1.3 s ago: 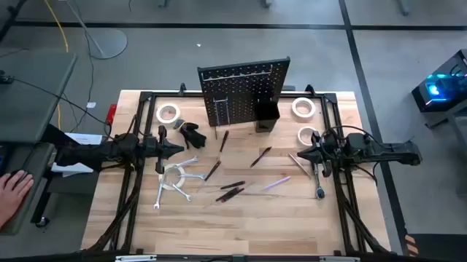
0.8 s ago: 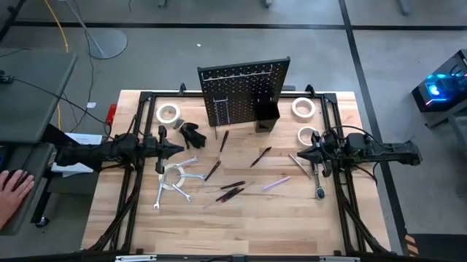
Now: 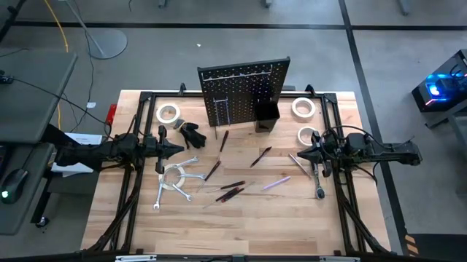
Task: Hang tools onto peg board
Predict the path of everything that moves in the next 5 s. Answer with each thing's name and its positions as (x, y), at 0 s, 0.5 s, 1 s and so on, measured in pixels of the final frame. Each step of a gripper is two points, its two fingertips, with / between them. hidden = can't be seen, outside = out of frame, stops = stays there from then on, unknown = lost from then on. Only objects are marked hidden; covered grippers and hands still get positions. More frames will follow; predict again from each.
silver wrench: (186, 162) (186, 162) (186, 162) (186, 162) (186, 162) (186, 162) (186, 162) (186, 162) (186, 162) (189, 161) (196, 153)
robot's left gripper: (184, 149)/(184, 149) (184, 149)/(184, 149) (184, 149)/(184, 149) (177, 139)/(177, 139) (164, 107)/(164, 107) (202, 146)/(202, 146) (189, 165)/(189, 165) (184, 165)/(187, 169) (180, 159)/(186, 165) (185, 164)/(185, 165) (196, 154)/(197, 155)
robot's right gripper: (297, 155)/(297, 155) (297, 155)/(297, 155) (297, 155)/(297, 155) (297, 155)/(297, 155) (297, 155)/(297, 155) (297, 155)/(297, 155) (297, 153)/(297, 153) (305, 124)/(305, 124) stops

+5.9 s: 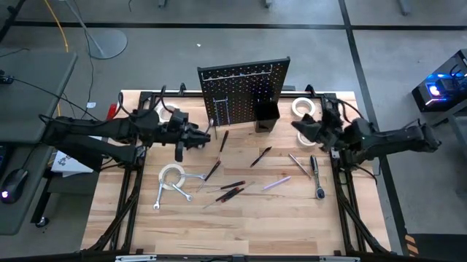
silver wrench: (207, 132) (219, 120) (233, 122) (233, 120) stops
robot's left gripper: (211, 136)/(211, 137) (226, 128)/(226, 130) (231, 125)/(231, 127) (231, 125)/(232, 127) (231, 120)/(232, 122) (230, 114)/(231, 119) (230, 106)/(232, 111) (212, 105)/(214, 109) (221, 134)/(221, 134) (218, 127)/(218, 127) (217, 125)/(217, 125)
robot's right gripper: (289, 124)/(289, 124) (270, 125)/(270, 125) (272, 124)/(272, 124) (272, 122)/(272, 122) (272, 122)/(272, 122) (272, 122)/(272, 122) (272, 121)/(272, 121) (255, 104)/(255, 104) (248, 100)/(248, 100) (239, 99)/(239, 99) (240, 102)/(240, 102)

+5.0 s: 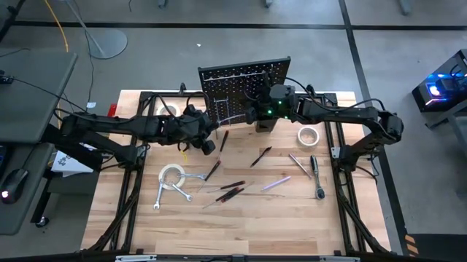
silver wrench: (231, 118) (231, 120) (230, 122) (229, 124) (228, 124) (224, 124) (228, 113) (219, 111) (207, 112) (217, 114) (227, 110)
robot's left gripper: (217, 125)/(217, 125) (216, 122)/(216, 122) (216, 122)/(216, 122) (218, 121)/(218, 121) (218, 121)/(218, 121) (218, 120)/(218, 120) (218, 121)/(218, 121) (198, 130)/(198, 130) (188, 175)/(188, 175) (189, 169)/(190, 178) (193, 174)/(193, 176)
robot's right gripper: (240, 102)/(240, 102) (239, 113)/(239, 113) (238, 121)/(238, 121) (237, 127)/(237, 127) (237, 131)/(237, 131) (237, 132)/(237, 132) (237, 136)/(237, 136) (238, 141)/(238, 141) (247, 141)/(247, 141) stops

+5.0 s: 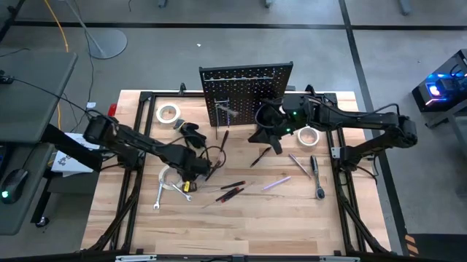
silver wrench: (227, 110) (209, 111) (213, 112) (216, 112) (210, 111) (215, 112) hidden hidden hidden hidden hidden
silver wrench: hidden (194, 176) (194, 176) (195, 174) (196, 170) (223, 130) (230, 123) (232, 119) stops
black and red screwdriver: (210, 174) (218, 180) (222, 185) stops
robot's left gripper: (193, 174)/(193, 176) (195, 167)/(195, 168) (194, 171)/(194, 180) (191, 178)/(191, 179) (196, 172)/(196, 173) (222, 131)/(223, 132) (233, 122)/(233, 123) (227, 121)/(228, 122) (229, 117)/(230, 118) (227, 111)/(230, 116) (224, 110)/(228, 117)
robot's right gripper: (249, 141)/(249, 141) (251, 138)/(251, 138) (251, 138)/(251, 138) (252, 138)/(252, 138) (252, 138)/(252, 138) (251, 137)/(251, 137) (251, 136)/(251, 136) (251, 137)/(251, 137) (252, 137)/(252, 137) (252, 136)/(252, 136) (249, 130)/(249, 130)

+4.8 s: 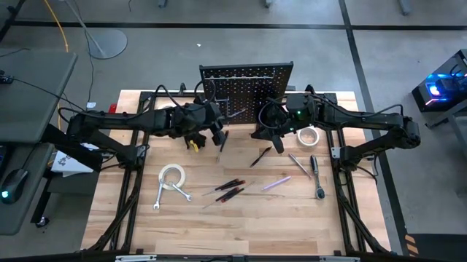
silver wrench: (232, 116) (231, 117) (231, 117) (231, 118) (232, 118) (231, 121) (231, 123) (231, 123) stops
robot's left gripper: (227, 110)/(230, 117) (212, 113)/(214, 117) (217, 129)/(217, 129) (214, 123)/(214, 123) (212, 119)/(212, 119) (211, 116)/(211, 116) (212, 115)/(212, 115) (218, 120)/(218, 120) stops
robot's right gripper: (252, 136)/(252, 136) (246, 112)/(246, 112) (243, 107)/(243, 107) (244, 105)/(244, 105) (245, 115)/(245, 115) (244, 121)/(244, 121) (244, 125)/(244, 125) (244, 125)/(244, 125) (243, 127)/(243, 127) (241, 136)/(241, 136) (241, 140)/(241, 140)

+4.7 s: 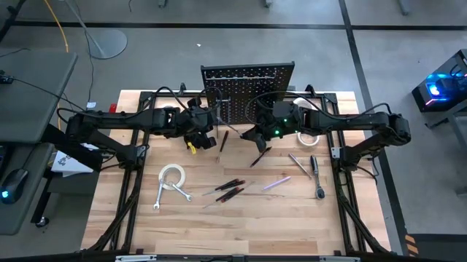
black pegboard: (247, 95) (247, 96) (247, 96) (247, 96) (248, 96) (248, 97) (251, 101) (252, 104) stops
robot's right gripper: (241, 137)/(241, 137) (241, 140)/(241, 140) (241, 147)/(241, 147) (238, 139)/(238, 139) (242, 130)/(242, 130) (241, 137)/(241, 137) (238, 144)/(238, 144) stops

